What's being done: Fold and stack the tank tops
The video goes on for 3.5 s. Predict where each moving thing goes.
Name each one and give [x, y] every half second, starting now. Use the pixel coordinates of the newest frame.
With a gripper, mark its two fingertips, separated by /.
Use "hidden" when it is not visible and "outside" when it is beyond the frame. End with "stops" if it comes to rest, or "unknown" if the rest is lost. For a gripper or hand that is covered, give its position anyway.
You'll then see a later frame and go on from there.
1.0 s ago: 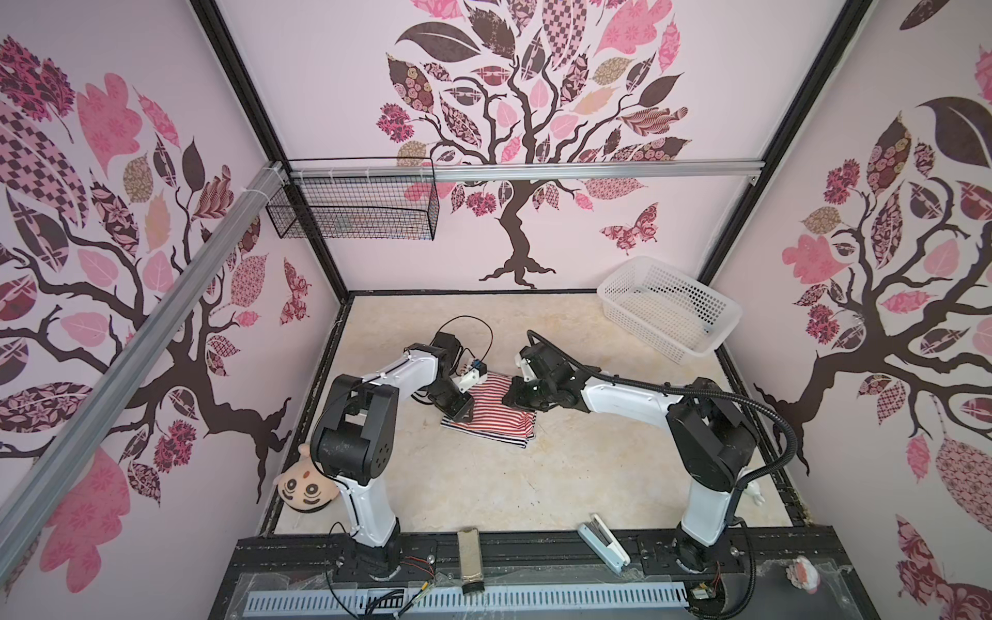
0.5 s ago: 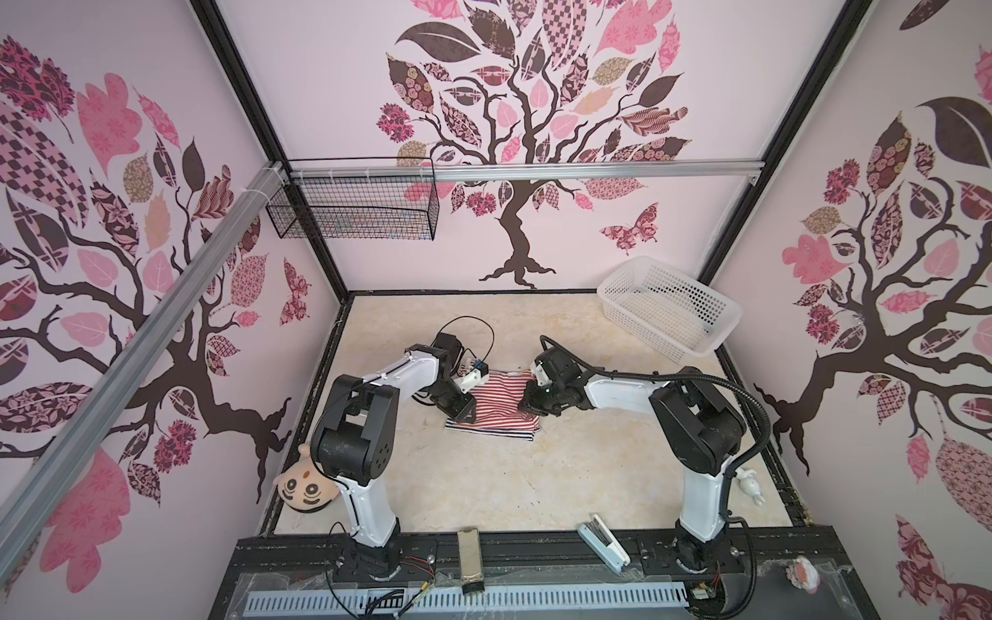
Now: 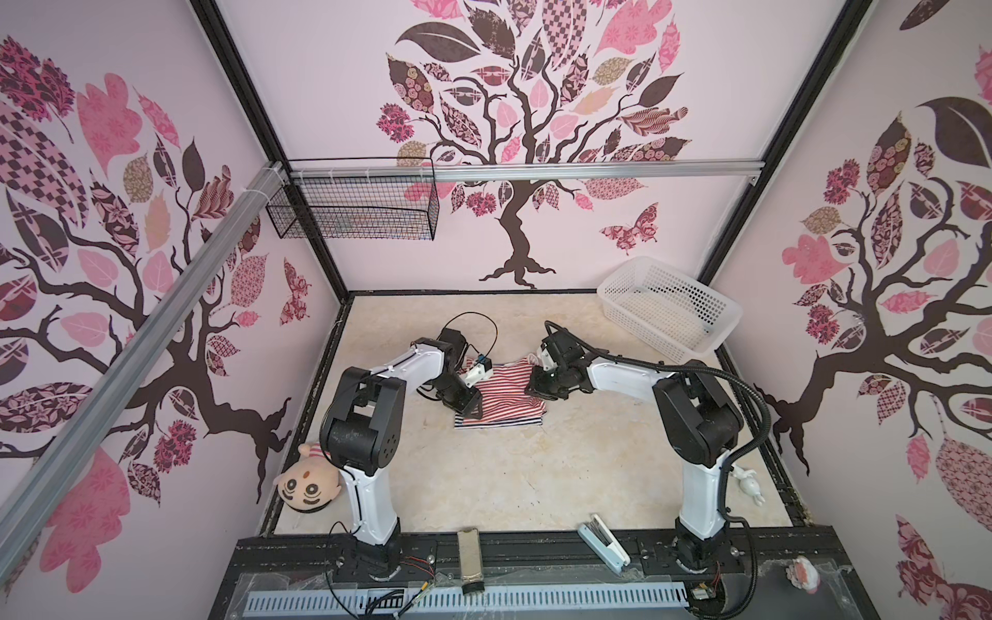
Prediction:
left gripper: [482, 412]/[476, 419] [476, 378]/[468, 391] [417, 375]/[414, 394] [414, 370]/[413, 394] [422, 371]/[420, 399] stops
right gripper: [525, 389]/[530, 397] [553, 357]/[560, 372] [634, 375]/[628, 400] [639, 374]/[633, 399] [638, 375]/[631, 402] [635, 373]/[628, 402] stops

